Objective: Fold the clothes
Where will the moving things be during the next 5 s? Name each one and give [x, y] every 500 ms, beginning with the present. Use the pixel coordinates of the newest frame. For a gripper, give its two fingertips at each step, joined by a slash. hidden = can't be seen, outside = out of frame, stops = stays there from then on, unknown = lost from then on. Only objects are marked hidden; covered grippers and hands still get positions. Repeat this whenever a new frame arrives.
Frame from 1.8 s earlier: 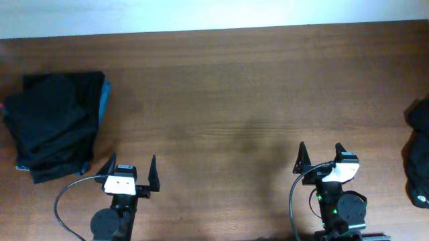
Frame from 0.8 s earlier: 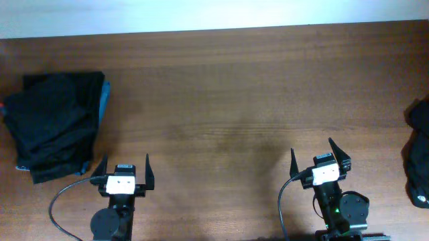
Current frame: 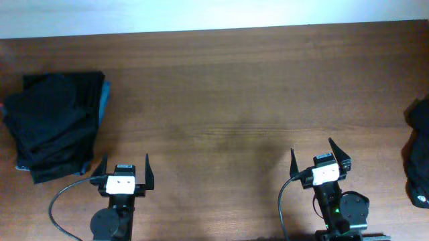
black T-shirt with white logo: [421, 154] [421, 154] [421, 154] [421, 154] [421, 154] [421, 154] [421, 154] [405, 148] [367, 135] [328, 121] [319, 110]
robot's left gripper: [106, 154]/[145, 155] [106, 154]/[145, 155] [98, 149]/[139, 149] [97, 123]/[139, 126] [111, 121]/[150, 127] [112, 121]/[151, 126] [112, 120]/[151, 126] [111, 119]/[150, 124] [111, 117]/[150, 123] stops
robot's right gripper: [294, 150]/[329, 140] [294, 150]/[329, 140] [302, 144]/[339, 138] [303, 135]/[340, 131] [352, 130]/[389, 146] [415, 162]/outside [402, 175]/[422, 203] [408, 181]/[408, 181] [369, 78]/[369, 78] [288, 103]/[288, 103] [369, 5]/[369, 5]

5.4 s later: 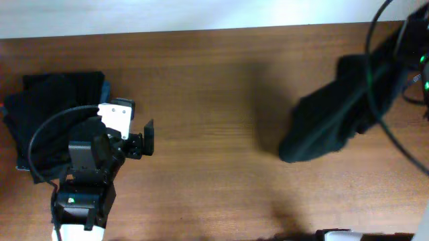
black T-shirt with white logo: [349, 104] [398, 131] [341, 119] [283, 107] [260, 102] [261, 100] [234, 93] [191, 87] [188, 70] [179, 65] [164, 70]
robot's left gripper: [110, 114]/[150, 120] [110, 114]/[150, 120] [111, 114]/[150, 120] [114, 103]/[153, 109] [188, 100]/[214, 103] [227, 121]/[227, 121] [190, 49]/[191, 49] [181, 42]/[183, 42] outside outside outside
robot's right gripper: outside outside [274, 68]/[281, 59] [321, 57]/[342, 49] [335, 65]/[357, 63] [333, 68]/[355, 65] [324, 75]/[345, 73] [265, 130]/[279, 125] [198, 124]/[212, 114] [181, 101]/[199, 90] [144, 145]/[162, 129]

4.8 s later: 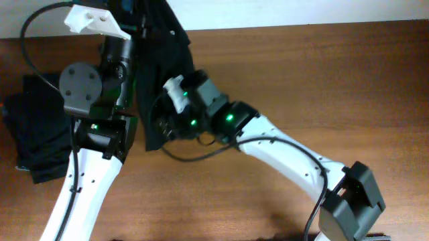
black T-shirt with white logo: [165, 70] [163, 70] [149, 70] [145, 69] [153, 69] [158, 70] [158, 70] [158, 71] [165, 76] [208, 81] [229, 82]
robot's left gripper: outside outside outside outside outside outside outside outside outside outside [104, 14]/[104, 14]
robot's right gripper: [156, 124]/[174, 111] [140, 143]/[161, 129] [140, 137]/[162, 126] [136, 143]/[157, 132] [138, 142]/[159, 131] [149, 140]/[171, 129] [152, 134]/[171, 125] [163, 129]/[163, 129] [228, 102]/[228, 102] [375, 69]/[376, 69] [369, 72]/[369, 72]

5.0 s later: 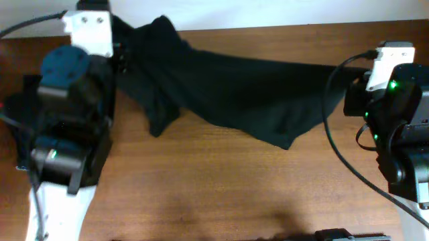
black T-shirt with white logo: [229, 82] [212, 118] [216, 101] [230, 43] [225, 121] [227, 125] [228, 133] [229, 137] [229, 137] [229, 137] [246, 124]
robot's left gripper: [104, 14]/[104, 14] [85, 64]/[85, 64] [131, 15]/[131, 15] [124, 10]/[124, 10] [156, 135]/[156, 135] [162, 156]/[162, 156] [166, 170]/[187, 172] [166, 106]/[173, 108] [164, 100]/[171, 101] [162, 101]/[173, 101] [161, 93]/[177, 94]
robot's right gripper: [369, 72]/[369, 72] [352, 90]/[353, 90] [319, 53]/[319, 53] [357, 40]/[358, 40] [319, 145]/[321, 145] [317, 148]/[323, 147] [316, 146]/[323, 145] [296, 108]/[296, 108] [269, 95]/[269, 95] [269, 91]/[269, 91] [310, 70]/[310, 70]

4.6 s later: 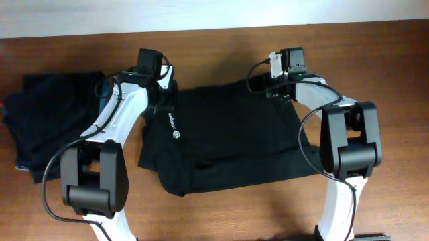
black T-shirt with white logo: [229, 137] [251, 121] [264, 111] [264, 111] [264, 111] [264, 111] [261, 118] [257, 125] [257, 125] [257, 125] [257, 120]
robot's left gripper: [160, 100]/[175, 101] [160, 87]/[178, 89] [184, 75]/[190, 76] [193, 112]/[207, 115] [194, 123]/[210, 127] [196, 127]/[208, 130] [198, 147]/[198, 147] [171, 178]/[193, 178] [182, 133]/[202, 135] [196, 95]/[196, 95] [203, 110]/[203, 110]
robot's right gripper: [270, 86]/[270, 86] [322, 71]/[322, 71] [312, 77]/[326, 79] [322, 104]/[346, 107] [322, 108]/[346, 111] [322, 108]/[346, 111] [322, 108]/[346, 112] [322, 108]/[345, 111] [322, 108]/[345, 111] [324, 108]/[341, 110] [310, 114]/[318, 115]

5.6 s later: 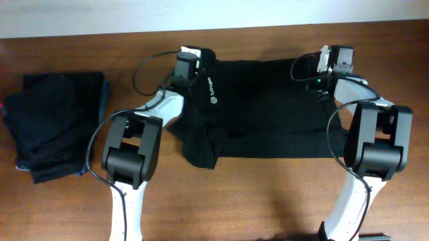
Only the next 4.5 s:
robot's left gripper: [198, 70]/[198, 70] [173, 69]/[174, 69] [160, 74]/[171, 74] [169, 94]/[179, 94] [173, 96]/[184, 96] [173, 96]/[184, 96] [173, 96]/[184, 97] [172, 117]/[185, 118] [193, 142]/[207, 143] [205, 154]/[218, 156]
robot's right gripper: [307, 81]/[318, 82] [314, 73]/[330, 75] [327, 101]/[360, 107] [332, 126]/[361, 137] [336, 131]/[354, 138] [335, 131]/[353, 138] [340, 138]/[342, 139] [337, 145]/[339, 146] [335, 148]/[337, 149] [334, 149]/[337, 150]

